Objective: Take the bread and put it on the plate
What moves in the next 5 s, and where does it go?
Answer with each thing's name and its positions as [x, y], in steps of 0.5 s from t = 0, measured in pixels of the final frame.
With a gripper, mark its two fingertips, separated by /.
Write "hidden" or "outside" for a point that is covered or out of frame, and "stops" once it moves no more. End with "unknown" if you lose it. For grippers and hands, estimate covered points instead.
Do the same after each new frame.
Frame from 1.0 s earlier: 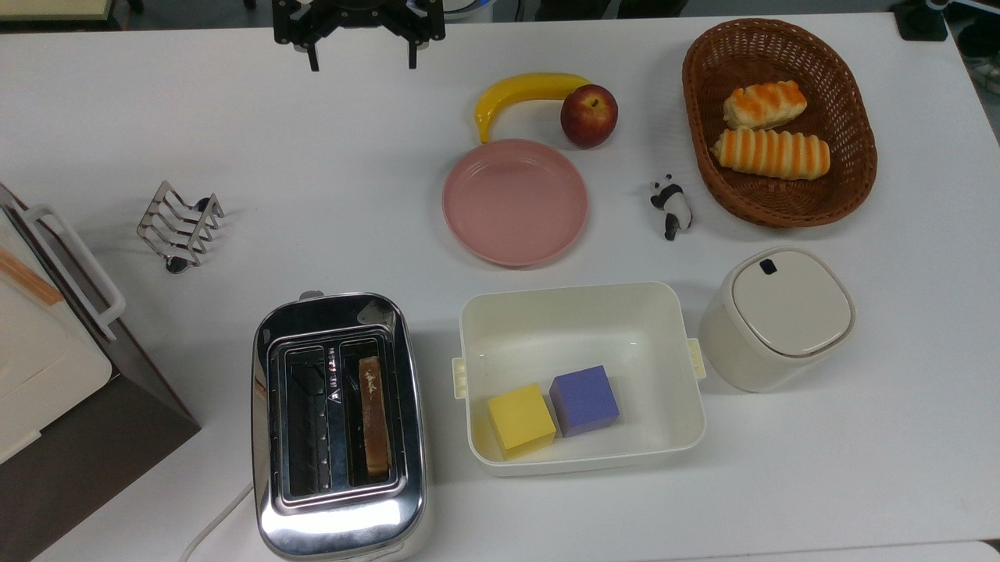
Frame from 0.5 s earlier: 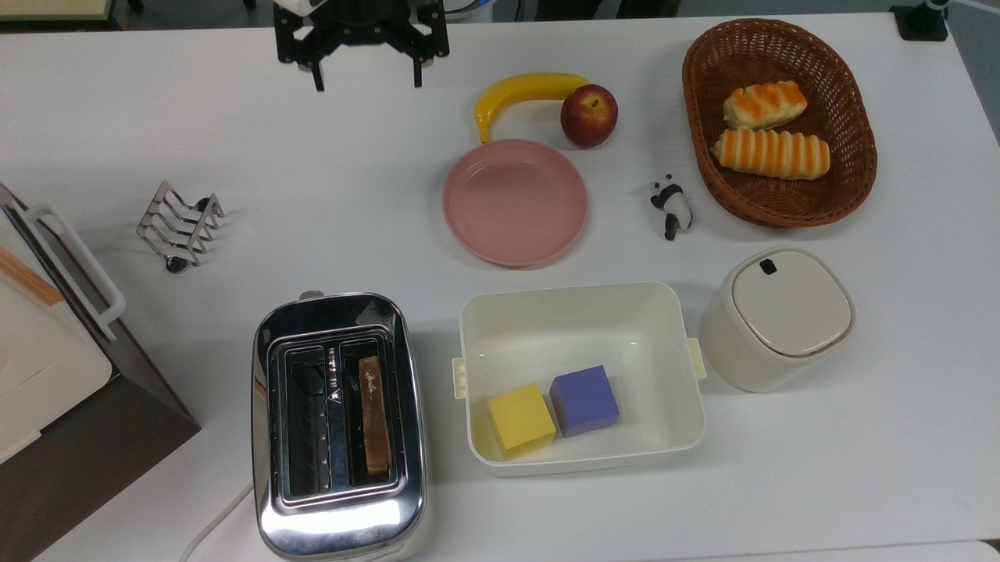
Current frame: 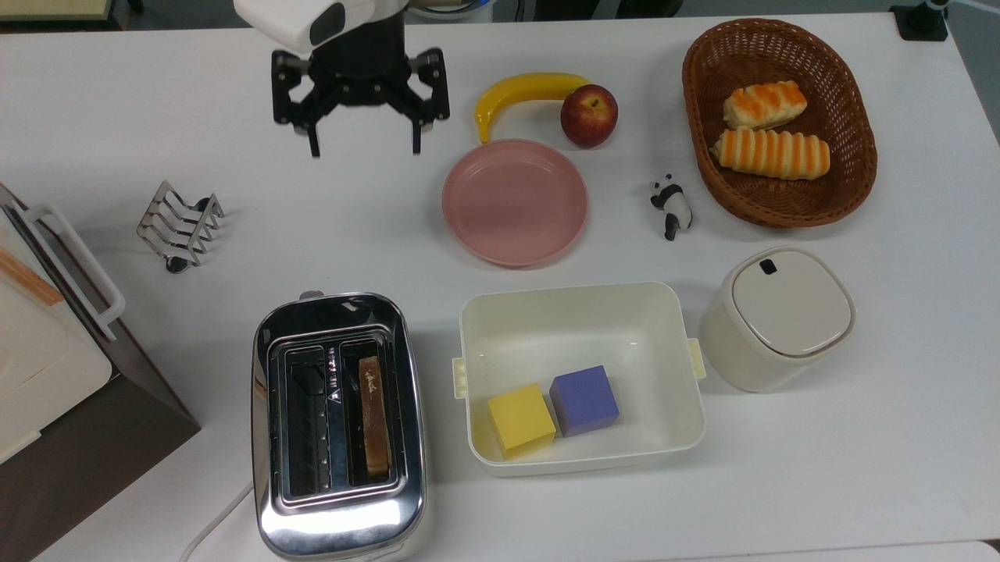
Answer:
slice of bread: [373, 415] [373, 415] [373, 415] [371, 416] [358, 413] [341, 402] [363, 360] [436, 284] [479, 193] [513, 170] [527, 170]
gripper: [321, 150]/[412, 147] [320, 243]/[415, 244] [325, 316]/[415, 325] [334, 366]/[404, 373] [346, 380]/[357, 381] [333, 352]/[344, 353] [342, 291]/[353, 292] [422, 251]/[431, 252] [466, 155]/[475, 154] [496, 138]/[502, 135] [513, 137]/[532, 124]

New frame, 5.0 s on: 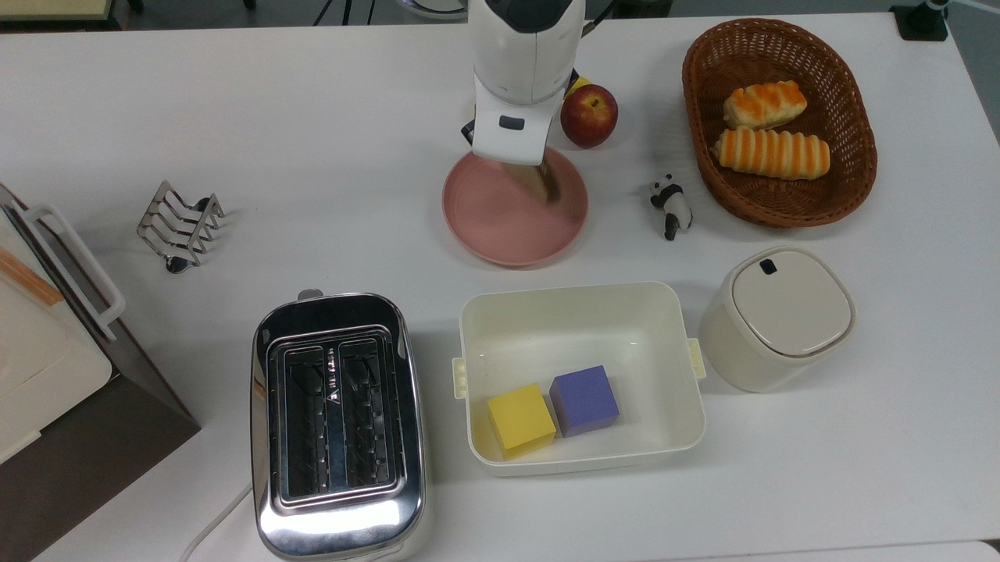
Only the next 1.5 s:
slice of bread: [527, 170] [505, 212] stops
gripper: [513, 137]/[532, 124] [441, 163]/[502, 127] [364, 169]/[438, 156] [337, 149]/[423, 157]

